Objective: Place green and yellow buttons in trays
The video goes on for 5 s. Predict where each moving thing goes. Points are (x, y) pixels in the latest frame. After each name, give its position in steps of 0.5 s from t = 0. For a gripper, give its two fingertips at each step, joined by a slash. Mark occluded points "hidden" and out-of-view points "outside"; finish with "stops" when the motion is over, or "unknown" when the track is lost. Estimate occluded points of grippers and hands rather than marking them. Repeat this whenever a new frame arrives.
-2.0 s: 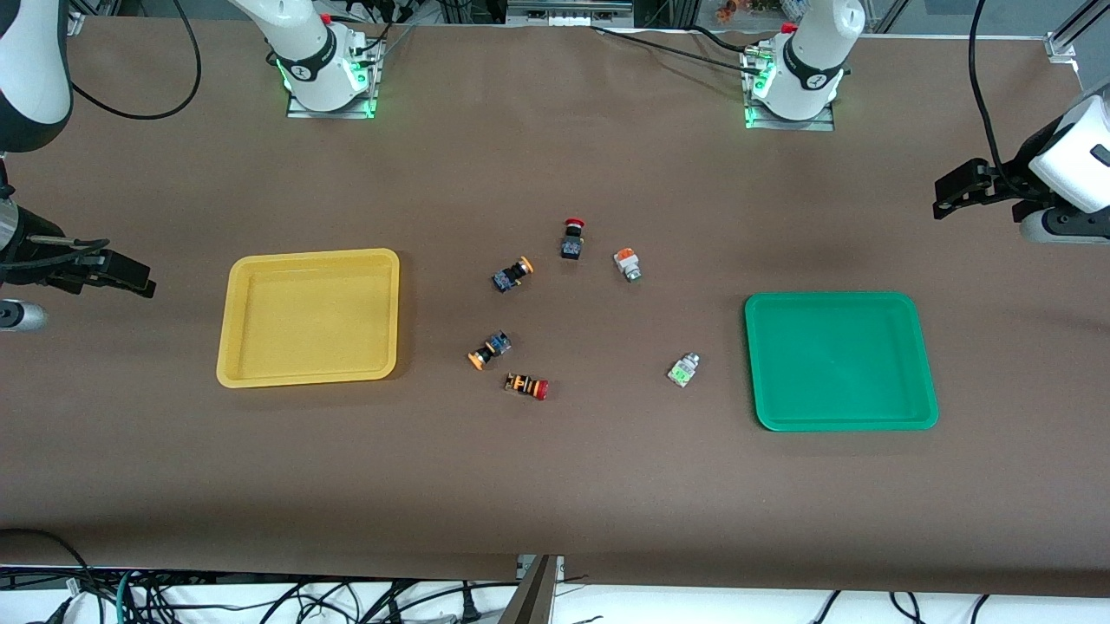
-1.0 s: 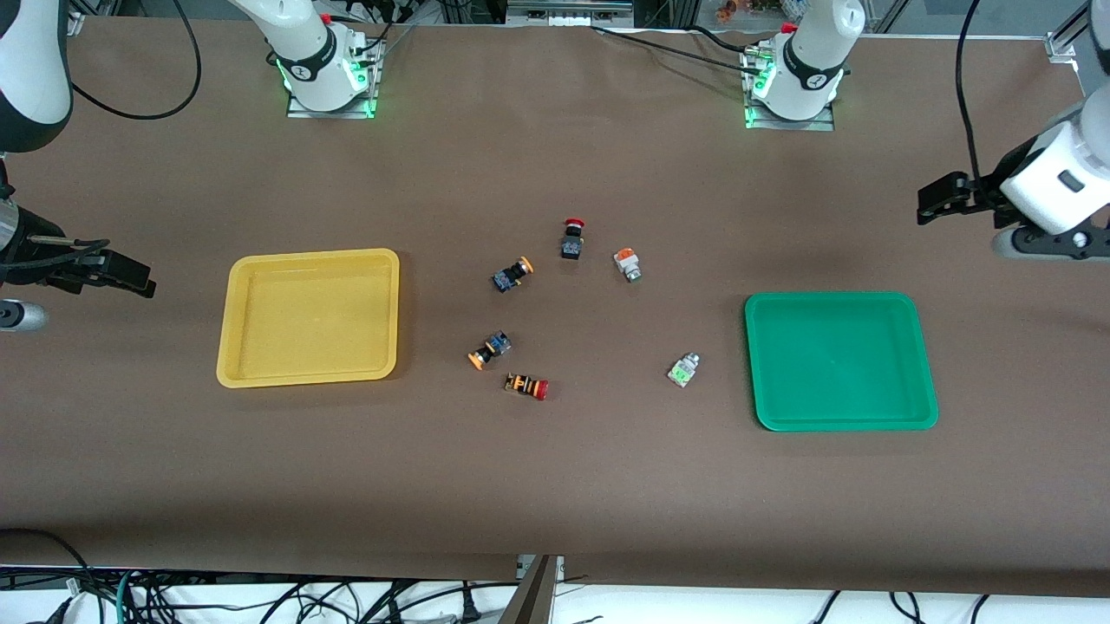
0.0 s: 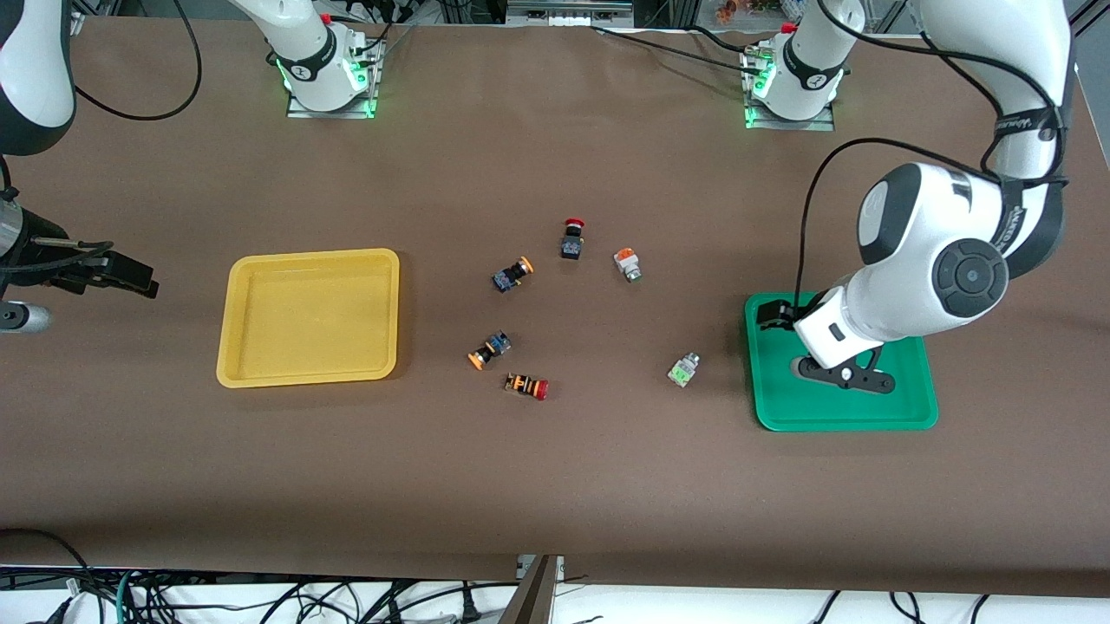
green button with white body: (685, 369) (685, 369) hidden hidden hidden hidden hidden hidden hidden hidden (794, 362)
robot's left gripper: (764, 325)/(817, 336) (700, 349)/(749, 364) (667, 360)/(711, 376) (662, 356)/(702, 375) (675, 365)/(693, 375) (750, 341)/(769, 353) (804, 348)/(818, 365) (792, 347)/(811, 370) (782, 332)/(814, 369) (740, 305)/(787, 322) (674, 288)/(722, 281)
robot's right gripper: (88, 288)/(153, 292) (119, 284)/(182, 292) (256, 269)/(308, 294) (398, 259)/(432, 294) (460, 269)/(487, 304) (441, 304)/(466, 339) (450, 317)/(475, 350) (466, 328)/(490, 360) (470, 340)/(495, 371) (476, 343)/(499, 371) (487, 355)/(496, 366)

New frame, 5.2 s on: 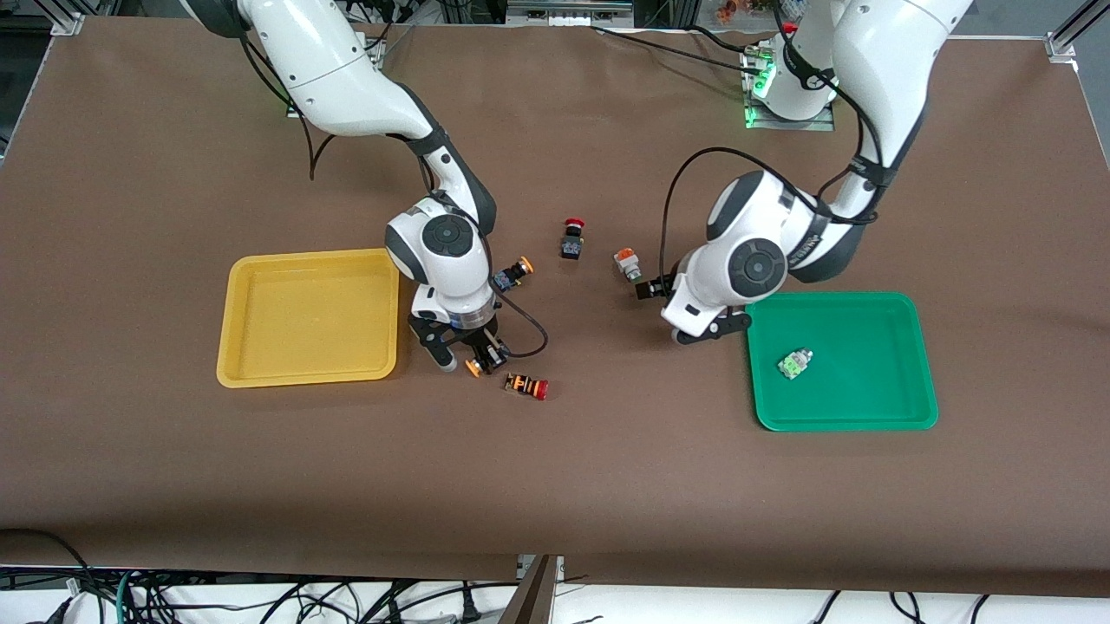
white and orange button: (628, 263) (628, 263) hidden hidden hidden hidden hidden hidden (839, 359) stops
yellow button with black body: (484, 357) (434, 361) (389, 347) (344, 334) (318, 326) stops
robot's left gripper: (647, 288)/(691, 277) (611, 274)/(651, 259) (607, 255)/(637, 245) (624, 266)/(641, 261) (705, 259)/(726, 254) (811, 289)/(833, 293) (853, 330)/(872, 341) (851, 330)/(890, 355) (913, 280)/(977, 302) (971, 253)/(1047, 261) (975, 229)/(1049, 230)
robot's right gripper: (483, 361)/(491, 372) (429, 360)/(441, 370) (347, 346)/(362, 354) (307, 322)/(326, 331) (302, 313)/(338, 334) (405, 302)/(432, 335) (477, 287)/(494, 324) (493, 262)/(509, 300) (493, 254)/(508, 292) (507, 262)/(521, 298) (515, 278)/(522, 293)

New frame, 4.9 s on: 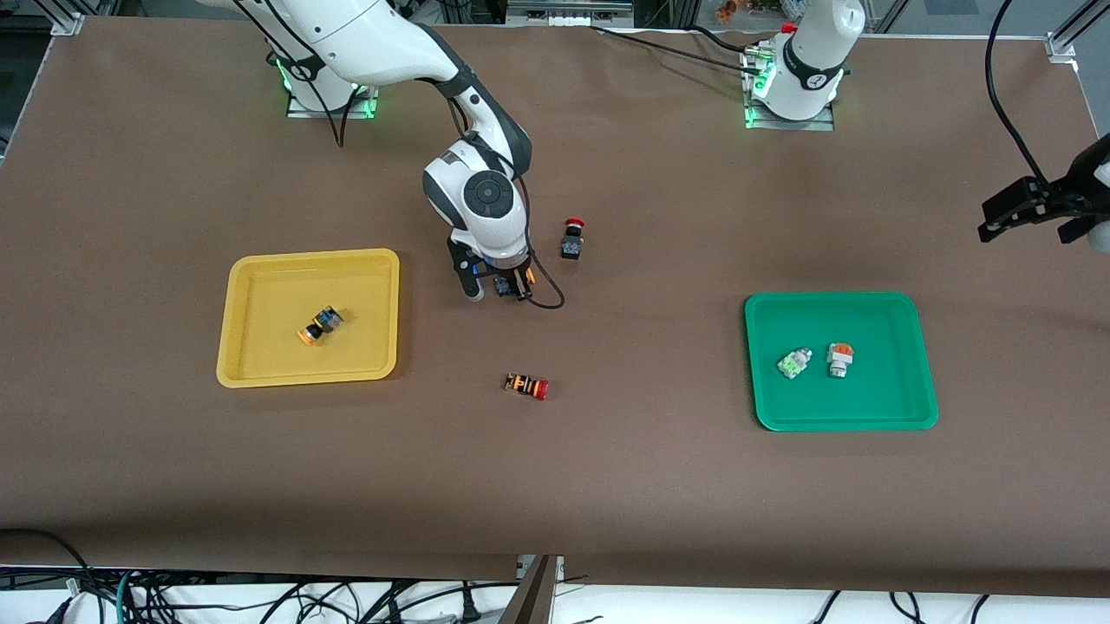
yellow button with black body: (512, 279) (497, 285) (452, 298) (387, 304) (365, 307) stops
robot's left gripper: (982, 234)/(1056, 235) (956, 228)/(1030, 231) (952, 226)/(1025, 230) (950, 222)/(1022, 226) (950, 222)/(1023, 225) (946, 221)/(1020, 225) (946, 221)/(1020, 225) (944, 215)/(1017, 220) stops
robot's right gripper: (515, 277)/(522, 294) (503, 281)/(513, 295) (452, 293)/(467, 306) (386, 297)/(403, 307) (359, 300)/(376, 306) (349, 298)/(375, 308) (324, 293)/(361, 306) (222, 286)/(264, 296) (136, 246)/(190, 257) (123, 244)/(183, 254) (73, 229)/(136, 238)

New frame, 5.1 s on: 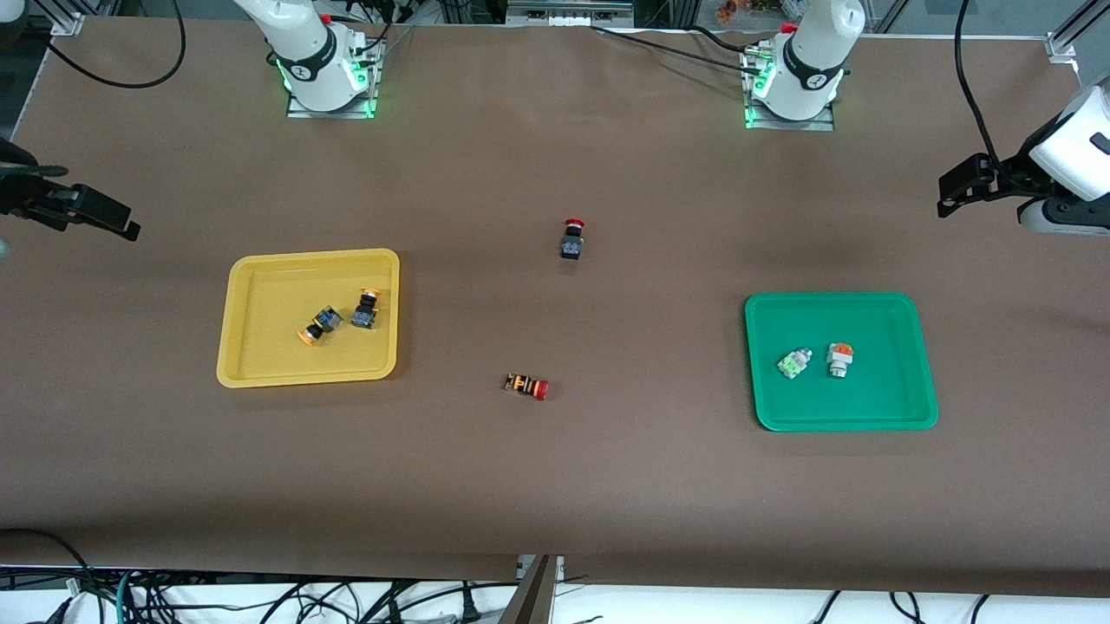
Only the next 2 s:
robot's right gripper: (71, 225)/(136, 235) (80, 229)/(144, 237) (76, 236)/(144, 237) (70, 243)/(138, 243) (31, 231)/(102, 233)

